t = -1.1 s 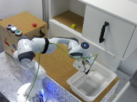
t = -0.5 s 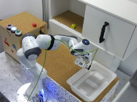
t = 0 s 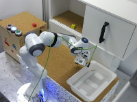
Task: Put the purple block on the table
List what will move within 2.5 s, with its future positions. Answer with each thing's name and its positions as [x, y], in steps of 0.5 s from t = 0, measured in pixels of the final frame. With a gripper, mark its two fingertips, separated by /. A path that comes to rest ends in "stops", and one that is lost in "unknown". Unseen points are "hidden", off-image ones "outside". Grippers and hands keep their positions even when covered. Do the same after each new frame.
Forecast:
purple block: [77, 63] [75, 63] [74, 62] stops
gripper: [80, 60]/[78, 59] [78, 60]/[75, 59] [78, 59]/[75, 57] [79, 59]/[73, 56] stops

